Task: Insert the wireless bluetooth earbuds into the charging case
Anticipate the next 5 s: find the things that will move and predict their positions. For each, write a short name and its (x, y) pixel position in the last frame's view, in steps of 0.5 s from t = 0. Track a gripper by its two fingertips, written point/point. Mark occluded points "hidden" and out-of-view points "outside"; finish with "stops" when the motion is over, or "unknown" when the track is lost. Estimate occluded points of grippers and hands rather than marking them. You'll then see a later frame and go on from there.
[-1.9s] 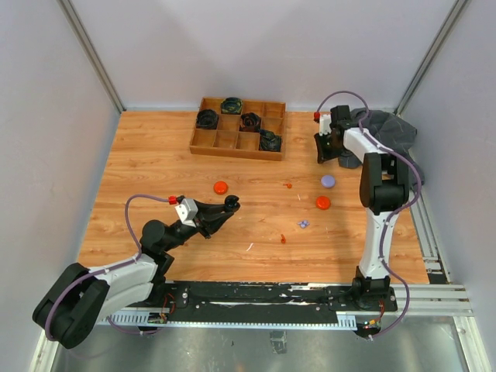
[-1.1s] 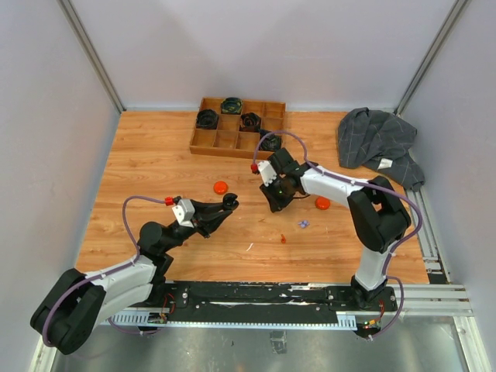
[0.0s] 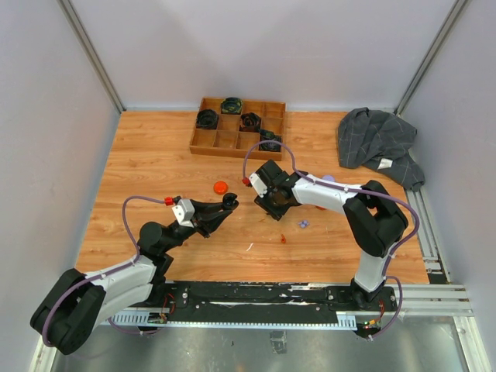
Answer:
black earbud: hidden (271, 215) (271, 215) (271, 215) (269, 213) (265, 209) (261, 206) (254, 203) hidden hidden hidden
robot's right gripper: (274, 217)/(280, 210) (277, 214)/(283, 206) (274, 207)/(284, 200) (270, 213)/(281, 210) (267, 212)/(274, 210) (267, 213)/(271, 212) (262, 206)/(266, 204) (254, 193)/(257, 190) (239, 199)/(242, 196) (228, 202)/(230, 198) (229, 204)/(232, 200)

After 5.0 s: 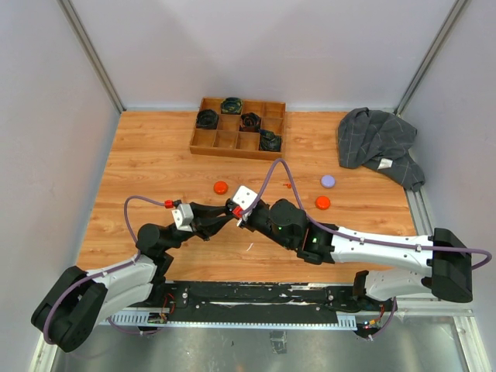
black charging case: (233, 206) (232, 206) (233, 206) (234, 206) (237, 211) (239, 215) (239, 213) (236, 209) (226, 200) (212, 207) (210, 206)
robot's left gripper: (231, 208)/(234, 214) (231, 207)/(234, 213) (231, 207)/(233, 212) (232, 208)/(234, 214) (236, 215)/(238, 221) (237, 218)/(238, 224) (236, 215)/(238, 221) (235, 206)/(238, 211) (224, 202)/(228, 202) (210, 211)/(214, 209) (201, 208)/(215, 200)
robot's right gripper: (229, 204)/(231, 200) (227, 205)/(230, 200) (225, 209)/(231, 200) (234, 214)/(244, 191) (241, 227)/(246, 195) (238, 235)/(238, 203) (241, 238)/(240, 208) (250, 232)/(255, 201) (265, 221)/(283, 197) (277, 211)/(302, 194) (281, 207)/(308, 192)

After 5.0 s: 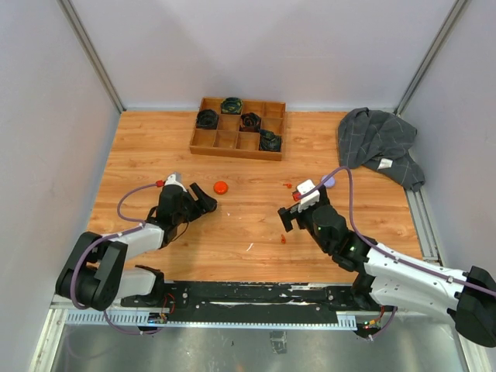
orange charging case: hidden hidden hidden (323, 202) (323, 202) (316, 200) (311, 198) hidden hidden hidden (242, 203)
robot's left gripper: (200, 208)/(215, 200) (188, 205)/(209, 196) (203, 196)/(225, 195) (212, 199)/(233, 203) (214, 198)/(235, 203) (216, 199)/(236, 205) (222, 201)/(240, 208) (228, 202)/(242, 206) (237, 207)/(244, 211) (240, 209)/(244, 210) (243, 210)/(245, 210)
robot's right gripper: (281, 207)/(307, 192) (289, 202)/(316, 191) (309, 195)/(337, 190) (317, 200)/(341, 200) (315, 202)/(334, 202) (317, 204)/(330, 203) (291, 197)/(302, 190) (264, 208)/(267, 193) (250, 218)/(247, 202) (244, 222)/(239, 207) (244, 220)/(238, 204)

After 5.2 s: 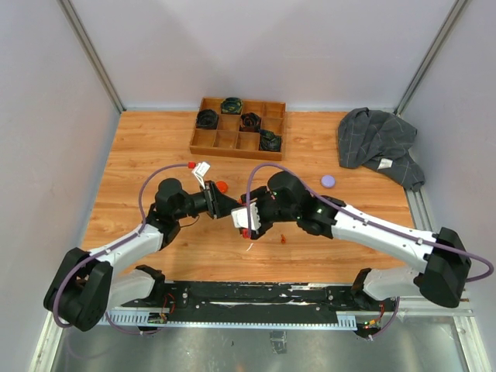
orange charging case: (242, 203) (238, 199) (233, 195) (229, 191) (229, 191) (231, 196) (239, 198) (248, 201) (250, 206) (249, 212) (250, 215)
robot's left gripper: (242, 206)/(244, 206) (232, 196)/(234, 198) (227, 190)/(228, 192) (227, 189)/(228, 192) (227, 189)/(228, 192) (227, 191)/(230, 198) (235, 194)/(240, 208) (241, 200)/(244, 216) (245, 206)/(246, 220) (248, 212)/(248, 222) (249, 216)/(249, 222)
robot's right gripper: (246, 219)/(241, 198) (252, 209)/(258, 184) (240, 198)/(247, 182) (232, 195)/(234, 188) (232, 193)/(232, 189) (235, 196)/(235, 192) (244, 193)/(245, 188) (254, 199)/(255, 194) (251, 207)/(252, 201) (250, 213)/(250, 207) (251, 216)/(251, 210)

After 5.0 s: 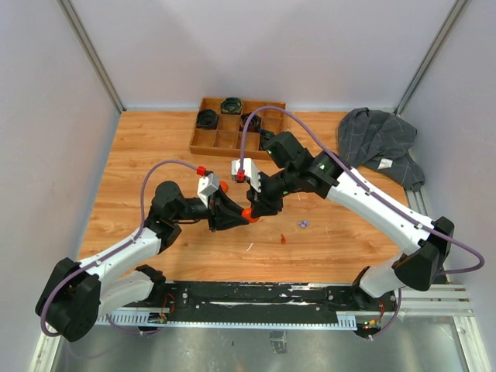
orange charging case: (250, 215) (250, 216) (249, 214) (246, 211) (247, 211) (246, 210) (237, 198) (232, 201) (227, 197) (225, 196) (223, 196)
robot's left gripper: (249, 216)/(249, 221) (250, 217)/(250, 224) (249, 217)/(250, 222) (247, 212)/(248, 218) (246, 210)/(247, 216) (247, 215)/(248, 221) (236, 202)/(239, 206) (231, 205)/(234, 208) (226, 201)/(230, 203) (223, 199)/(228, 202) (221, 198)/(226, 200)
robot's right gripper: (251, 216)/(251, 210) (250, 218)/(250, 211) (250, 216)/(250, 209) (247, 213)/(247, 198) (249, 209)/(250, 193) (250, 197)/(254, 178) (271, 200)/(283, 185) (281, 232)/(294, 222) (279, 251)/(291, 242) (266, 250)/(276, 242) (260, 238)/(270, 229)

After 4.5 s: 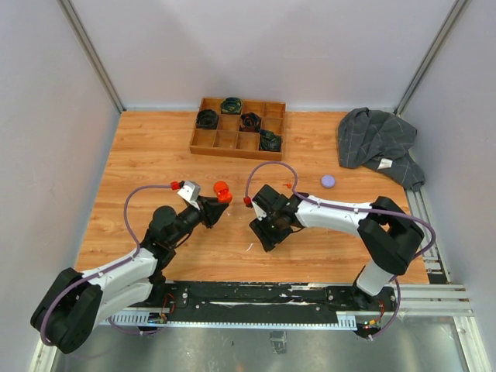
orange earbud: hidden (276, 233) (276, 233) (276, 233) (274, 230) hidden (253, 197) (245, 198) (239, 200) (232, 202) (230, 202)
robot's left gripper: (223, 199)/(227, 202) (221, 198)/(225, 200) (221, 199)/(225, 202) (221, 200)/(225, 202) (222, 202)/(226, 205) (224, 200)/(228, 204) (227, 202)/(230, 208) (229, 205)/(232, 212) stops
robot's right gripper: (265, 250)/(275, 241) (260, 237)/(270, 228) (272, 233)/(278, 225) (273, 233)/(276, 229) (272, 230)/(274, 227) (263, 212)/(266, 209) (252, 200)/(254, 198) (234, 202)/(236, 199) (229, 205)/(231, 202) stops

